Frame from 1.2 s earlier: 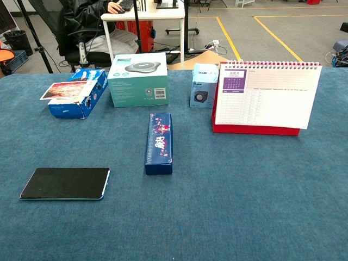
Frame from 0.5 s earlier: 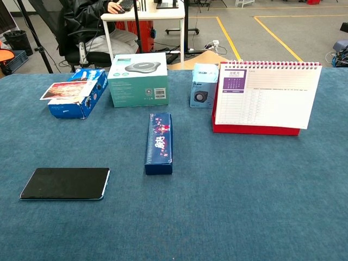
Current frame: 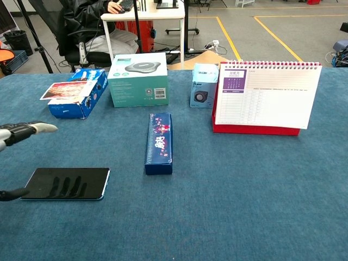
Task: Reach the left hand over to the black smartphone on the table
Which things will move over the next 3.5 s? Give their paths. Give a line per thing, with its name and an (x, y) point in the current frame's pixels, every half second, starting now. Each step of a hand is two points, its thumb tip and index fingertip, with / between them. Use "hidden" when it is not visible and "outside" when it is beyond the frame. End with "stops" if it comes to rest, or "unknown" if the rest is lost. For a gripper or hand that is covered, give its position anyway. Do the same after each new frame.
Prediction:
black smartphone with light blue back: (66, 184) (66, 184) (66, 184) (66, 182) (67, 178) (67, 171) (69, 162) (77, 158)
left robot hand: (29, 190)/(58, 129) (55, 201)/(82, 144) (67, 203)/(90, 151) (72, 199)/(92, 154) (65, 192)/(89, 160) (62, 176)/(89, 158) (66, 156)/(92, 147) (73, 136)/(95, 128)
human hand: (117, 13)/(123, 10) (117, 13)/(123, 10) (117, 13)/(123, 10) (117, 13)/(123, 10) (117, 13)/(123, 10) (116, 10)/(122, 7) (114, 5)/(119, 2) (116, 5)/(120, 2)

